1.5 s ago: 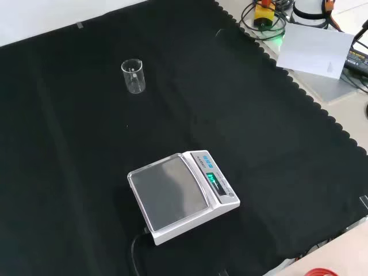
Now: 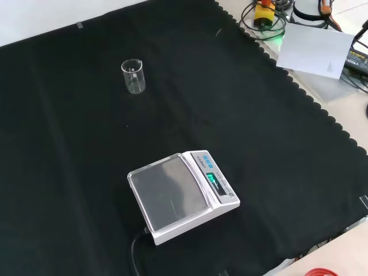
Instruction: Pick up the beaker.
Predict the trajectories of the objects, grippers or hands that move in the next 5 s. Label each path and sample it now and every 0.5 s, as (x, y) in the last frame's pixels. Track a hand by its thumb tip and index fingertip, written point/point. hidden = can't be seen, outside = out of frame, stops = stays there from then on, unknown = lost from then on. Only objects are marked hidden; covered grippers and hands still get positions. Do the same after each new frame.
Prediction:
clear glass beaker: (133, 76) (133, 76) (133, 76) (133, 76) (133, 76) (133, 76) (133, 76) (133, 77) (133, 78) (132, 77) (127, 69)
white robot hand: outside (154, 19)/(113, 0) (157, 30)/(114, 9) (165, 49)/(119, 32) (162, 63)/(116, 49) (148, 66)/(104, 54) (145, 72)/(101, 64) (145, 76)/(109, 68) (146, 80)/(116, 72) (145, 80)/(117, 72) (141, 72)/(112, 63)

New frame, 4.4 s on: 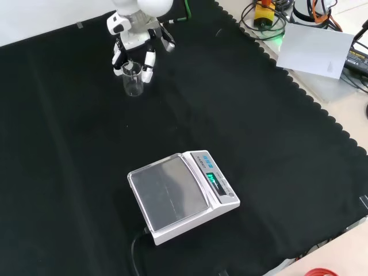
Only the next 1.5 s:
clear glass beaker: (133, 78) (128, 71) (128, 70) (131, 76)
white robot hand: (145, 81)/(118, 74) (142, 74)/(113, 65) (143, 73)/(112, 64) (148, 78)/(114, 70)

